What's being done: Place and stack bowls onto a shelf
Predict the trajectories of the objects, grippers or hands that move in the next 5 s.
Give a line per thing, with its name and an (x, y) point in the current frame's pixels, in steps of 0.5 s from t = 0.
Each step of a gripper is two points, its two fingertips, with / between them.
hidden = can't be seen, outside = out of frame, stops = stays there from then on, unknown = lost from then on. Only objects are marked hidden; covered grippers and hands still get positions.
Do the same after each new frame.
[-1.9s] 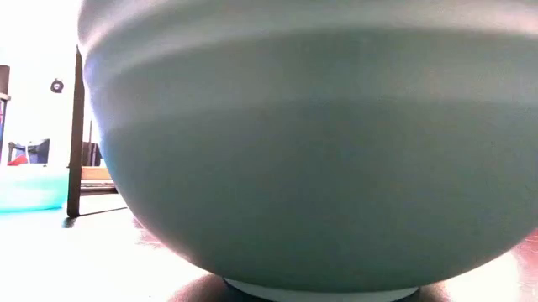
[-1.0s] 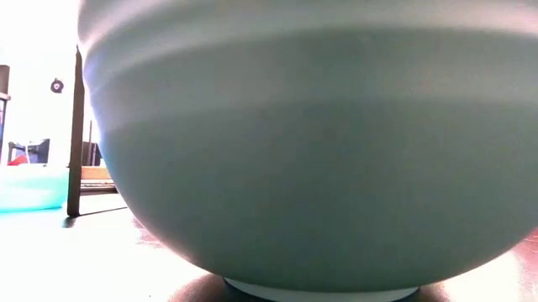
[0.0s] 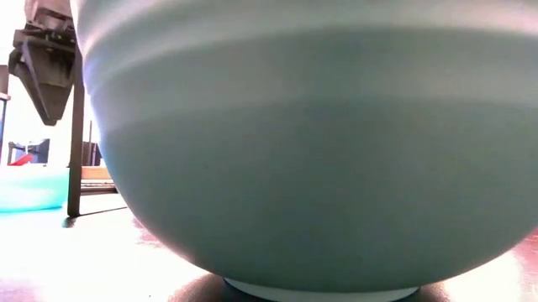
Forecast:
turquoise bowl: (20, 188) (20, 188) (20, 188) (20, 188) (20, 188) (20, 188) (20, 160) hidden hidden hidden hidden
black robot gripper: (49, 125)/(57, 120) (19, 100)/(27, 95) outside outside outside (0, 172)/(3, 169) (1, 143)/(3, 140) (36, 82)/(39, 80) outside outside outside

